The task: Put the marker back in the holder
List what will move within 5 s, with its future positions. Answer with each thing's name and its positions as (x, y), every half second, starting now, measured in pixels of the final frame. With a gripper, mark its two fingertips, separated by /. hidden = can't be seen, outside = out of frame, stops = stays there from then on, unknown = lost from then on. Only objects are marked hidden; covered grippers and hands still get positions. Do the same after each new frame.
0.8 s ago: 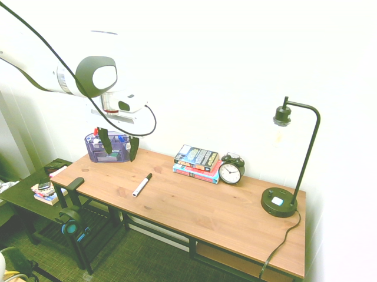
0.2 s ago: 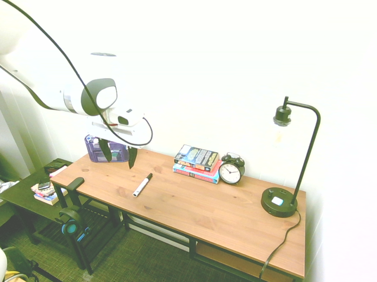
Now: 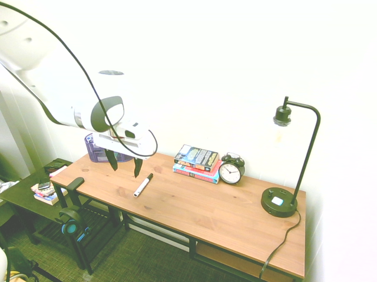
white marker with black cap: (143, 185) (143, 185) (143, 185) (141, 182) (139, 178) (119, 147) (102, 122) (103, 121) (104, 126) (113, 127) (115, 132)
gripper: (138, 176)/(119, 170) (149, 184)/(131, 177) (149, 189)/(131, 183) (144, 193)/(132, 189) (139, 191)/(135, 190) (114, 155)/(113, 154) (96, 122)/(95, 120) (104, 116)/(104, 114) (97, 124)/(97, 123) (106, 125)/(106, 123) (110, 128)/(110, 127)

